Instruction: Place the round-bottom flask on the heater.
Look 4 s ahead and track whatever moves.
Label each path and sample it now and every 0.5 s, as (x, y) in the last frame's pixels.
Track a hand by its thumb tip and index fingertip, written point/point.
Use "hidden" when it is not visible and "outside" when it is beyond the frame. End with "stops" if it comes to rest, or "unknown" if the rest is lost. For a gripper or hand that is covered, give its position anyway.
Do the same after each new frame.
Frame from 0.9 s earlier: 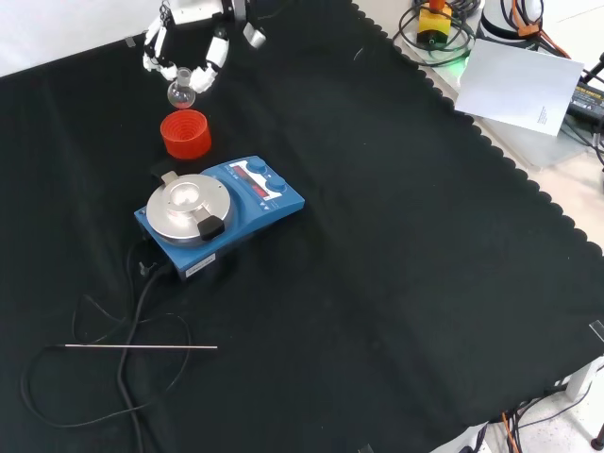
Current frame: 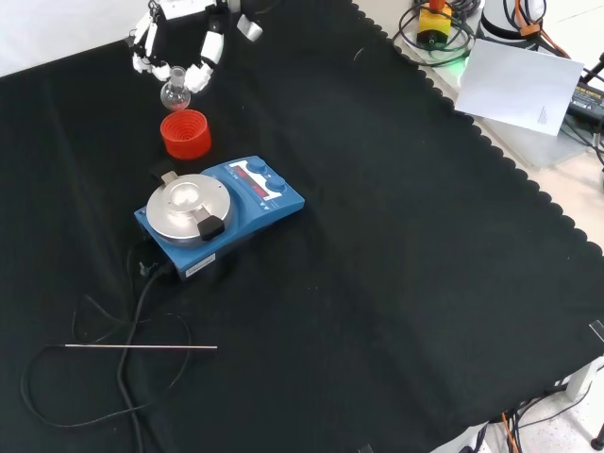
round-bottom glass flask: (176, 92) (179, 117) (181, 141) (181, 155) (180, 170) (183, 182) (183, 186) stops
white robot hand: (188, 82)/(169, 76) (190, 107)/(171, 103) (193, 128)/(172, 126) (192, 143)/(171, 142) (192, 158)/(171, 159) (194, 168)/(173, 170) (194, 173)/(174, 174) (192, 171)/(166, 173) (190, 168)/(156, 171)

